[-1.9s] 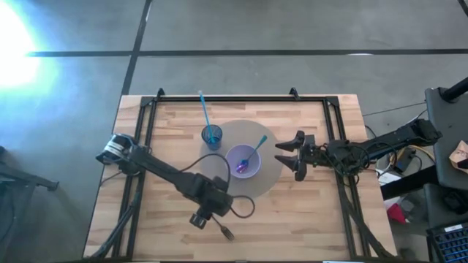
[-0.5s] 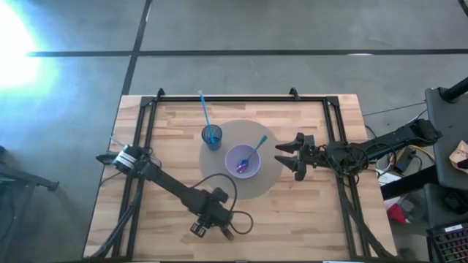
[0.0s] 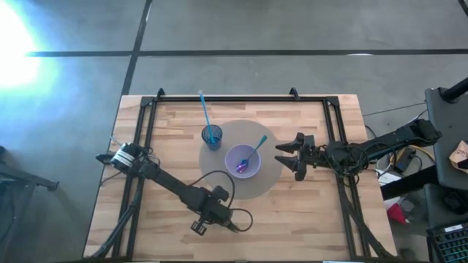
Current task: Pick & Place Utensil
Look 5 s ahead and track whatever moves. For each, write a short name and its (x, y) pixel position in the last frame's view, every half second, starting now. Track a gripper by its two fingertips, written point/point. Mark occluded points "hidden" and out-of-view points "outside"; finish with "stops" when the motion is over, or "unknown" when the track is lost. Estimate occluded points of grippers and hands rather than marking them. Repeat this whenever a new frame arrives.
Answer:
dark metal fork: (221, 222) (219, 221) (220, 213) (223, 202) (227, 191) (232, 188) (234, 187) (236, 187) (238, 187) (241, 186) (242, 185)
robot's left gripper: (212, 217)/(212, 217) (210, 215)/(210, 215) (211, 210)/(211, 210) (216, 200)/(216, 200) (223, 188)/(223, 188) (227, 183)/(227, 183) (231, 183)/(231, 183) (233, 182)/(233, 182) (235, 183)/(235, 183) (239, 182)/(239, 182) (239, 181)/(239, 181)
robot's right gripper: (275, 156)/(275, 147) (275, 157)/(275, 147) (276, 163)/(274, 153) (276, 165)/(273, 155) (260, 171)/(260, 160) (253, 175)/(255, 164) (241, 185)/(243, 173) (240, 188)/(242, 178) (240, 188)/(242, 178) (240, 189)/(242, 179) (241, 187)/(242, 182)

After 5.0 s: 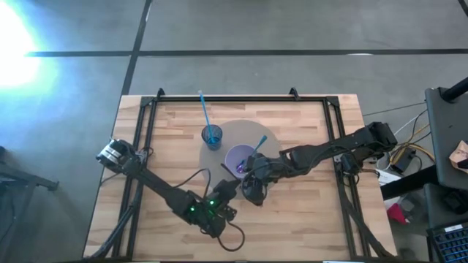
dark metal fork: (242, 185) (243, 184) (245, 183) (249, 181) (258, 173) (267, 157) (271, 152) (269, 155) (257, 158) (247, 160) (244, 161)
robot's left gripper: (239, 181)/(239, 181) (239, 181)/(239, 181) (240, 181)/(238, 183) (237, 175)/(236, 179) (228, 168)/(228, 177) (221, 160)/(222, 171) (227, 157)/(229, 168) (230, 155)/(231, 166) (235, 156)/(235, 167) (237, 152)/(237, 163) (244, 151)/(244, 162)
robot's right gripper: (241, 187)/(242, 182) (242, 185)/(242, 185) (243, 184)/(243, 184) (250, 182)/(250, 182) (257, 175)/(257, 175) (267, 159)/(267, 159) (270, 152)/(270, 152) (268, 153)/(269, 153) (255, 159)/(255, 159) (246, 163)/(246, 163) (244, 162)/(244, 162)

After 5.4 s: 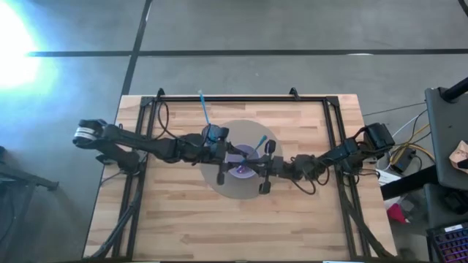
dark metal fork: (244, 162) (244, 162) (244, 161) (245, 159) (244, 158) (243, 158) (243, 157) (244, 157) (248, 149) (253, 137) (249, 129)
robot's left gripper: (248, 154)/(248, 162) (248, 158)/(248, 159) (247, 159)/(247, 159) (245, 156)/(245, 156) (243, 157)/(243, 157) (243, 157)/(243, 157) (243, 156)/(243, 156) (243, 154)/(243, 157) (243, 149)/(243, 159) (233, 142)/(233, 153) (217, 145)/(216, 157)
robot's right gripper: (244, 162)/(244, 161) (244, 162)/(244, 161) (244, 162)/(244, 158) (247, 162)/(249, 153) (253, 161)/(255, 151) (240, 161)/(241, 151) (241, 151)/(241, 150) (241, 149)/(241, 149) (247, 143)/(247, 143) (257, 125)/(257, 125) (250, 112)/(250, 112)

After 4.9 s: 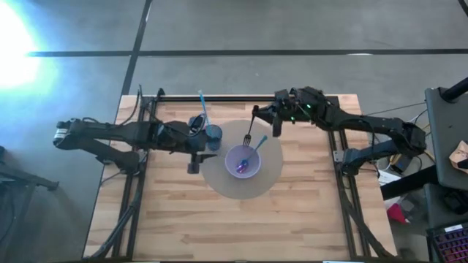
dark metal fork: (251, 128) (240, 133) (239, 140) (240, 143) (242, 146) (242, 149) stops
robot's left gripper: (219, 142)/(218, 154) (209, 158)/(206, 169) (202, 163)/(199, 175) stops
robot's right gripper: (253, 112)/(253, 112) (238, 115)/(238, 115) (234, 122)/(234, 122) (234, 128)/(234, 128) (236, 130)/(236, 130) (235, 133)/(235, 133) (235, 133)/(235, 133) (235, 131)/(235, 131) (235, 132)/(236, 131) (236, 132)/(236, 132) (235, 136)/(235, 135)

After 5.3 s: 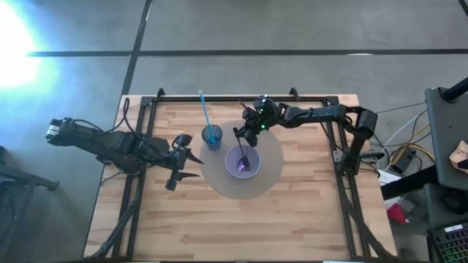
robot's left gripper: (203, 163)/(200, 175) (203, 163)/(200, 175) (203, 163)/(200, 175) (202, 162)/(199, 174) (192, 156)/(189, 167) (187, 164)/(187, 164) (184, 167)/(184, 167) (181, 170)/(181, 170) stops
robot's right gripper: (235, 136)/(235, 134) (235, 136)/(236, 133) (235, 137)/(236, 133) (240, 130)/(240, 126) (259, 139)/(258, 136) (277, 153)/(277, 152) (287, 157)/(287, 157) (287, 160)/(287, 160) (291, 158)/(291, 158) (300, 155)/(300, 155) (298, 159)/(298, 159)

